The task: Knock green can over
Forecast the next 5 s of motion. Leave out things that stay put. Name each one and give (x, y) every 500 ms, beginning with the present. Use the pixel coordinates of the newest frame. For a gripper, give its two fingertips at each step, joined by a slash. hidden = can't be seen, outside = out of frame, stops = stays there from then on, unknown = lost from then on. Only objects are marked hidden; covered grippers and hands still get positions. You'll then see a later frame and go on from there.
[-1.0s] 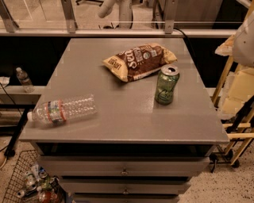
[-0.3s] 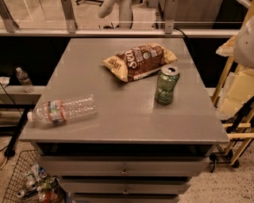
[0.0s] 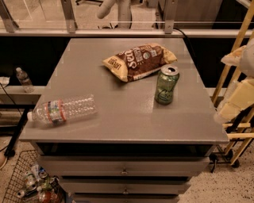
robot gripper: (215, 120)/(221, 60) (197, 108)/(212, 57) (182, 93)/(202, 48) (170, 90)/(189, 47) (161, 91)/(180, 49) (156, 95)/(175, 54) (155, 98)/(174, 58) (154, 97)/(171, 62) (153, 89)/(165, 69) (154, 87)/(165, 69) (156, 87)/(163, 66)

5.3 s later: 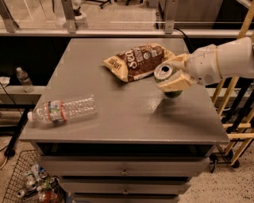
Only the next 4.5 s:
green soda can: (168, 81) (165, 85) (161, 90) (157, 97) (154, 101) (155, 101) (155, 101) (155, 102) (154, 102) (153, 100)
robot gripper: (158, 86)/(162, 65) (158, 99)/(153, 75) (160, 109)/(146, 86) (158, 114)/(140, 94) (157, 118)/(137, 100) (157, 118)/(137, 100) (158, 118)/(137, 100) (167, 121)/(131, 95) (179, 119)/(133, 86) (187, 116)/(137, 79)

